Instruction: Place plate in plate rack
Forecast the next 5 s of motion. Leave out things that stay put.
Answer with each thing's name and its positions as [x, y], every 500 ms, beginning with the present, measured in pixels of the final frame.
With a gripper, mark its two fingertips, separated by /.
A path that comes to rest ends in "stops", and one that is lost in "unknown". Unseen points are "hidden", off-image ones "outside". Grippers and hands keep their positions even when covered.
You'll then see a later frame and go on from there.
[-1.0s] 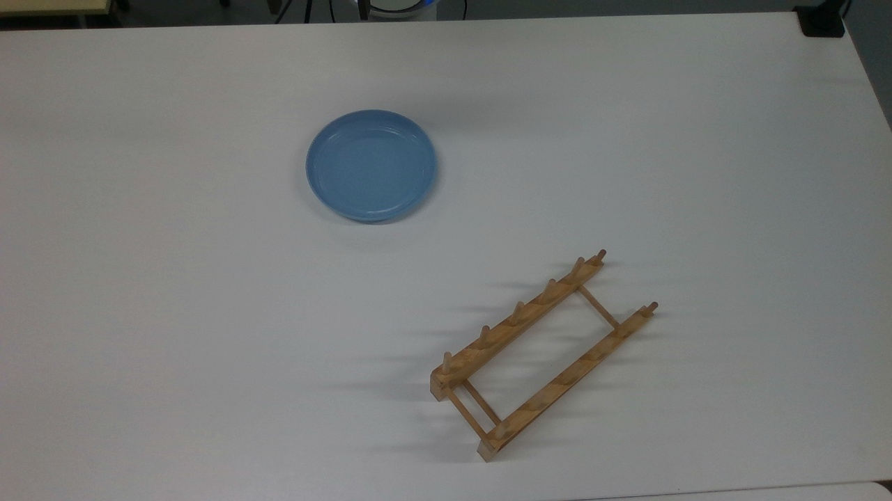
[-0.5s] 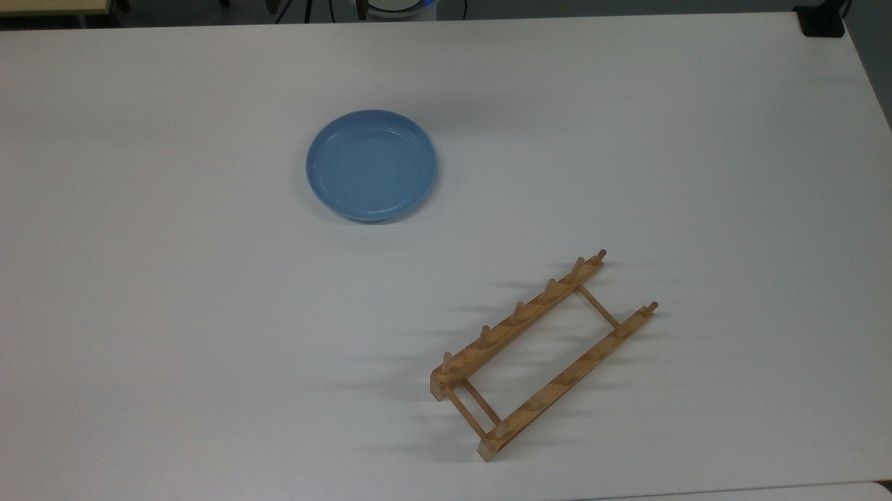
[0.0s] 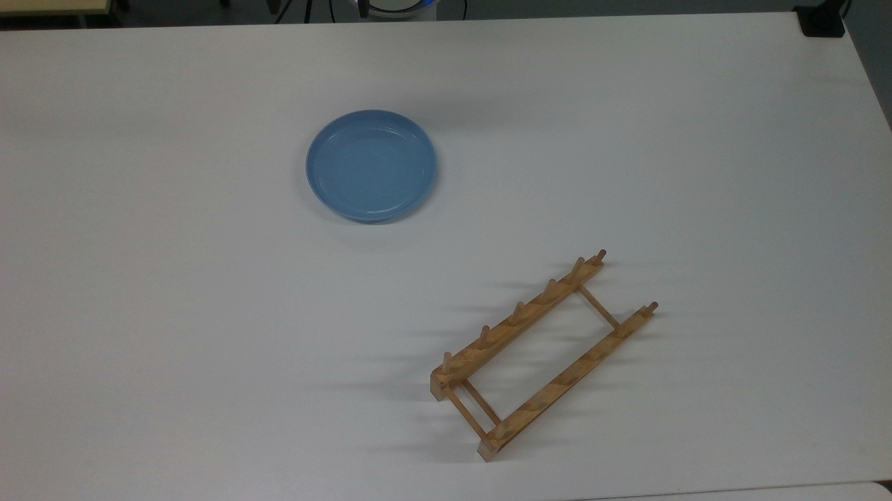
blue plate: [371, 166] [371, 166] [371, 166] [371, 166] [371, 166] [370, 175] [375, 182] [365, 175] [412, 156] [473, 204] [545, 261]
gripper: [282, 11]/[362, 15] [233, 29]/[310, 16] [234, 129]/[300, 119] [253, 160]/[311, 150] [264, 180]/[319, 175] [299, 184]/[309, 184] [310, 186]/[313, 186] [285, 164]/[288, 164] [318, 129]/[322, 129] [382, 137]/[387, 138] [459, 194]/[463, 196]

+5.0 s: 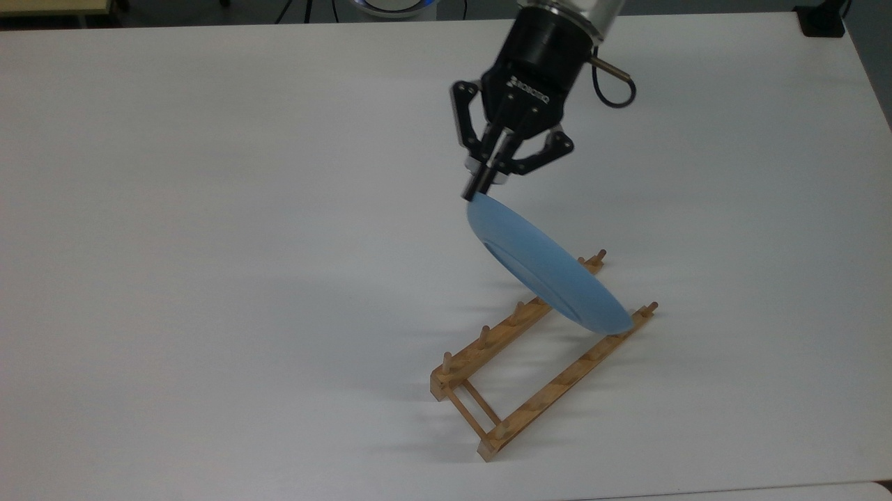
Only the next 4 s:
blue plate: [549, 264] [579, 289] [581, 302] [573, 303] [557, 310] stops
gripper: [463, 196]/[467, 198] [497, 228]/[500, 230] [506, 243]/[509, 245] [504, 246]/[507, 248] [479, 231]/[529, 262] [464, 197]/[535, 240] [437, 70]/[511, 109] outside outside

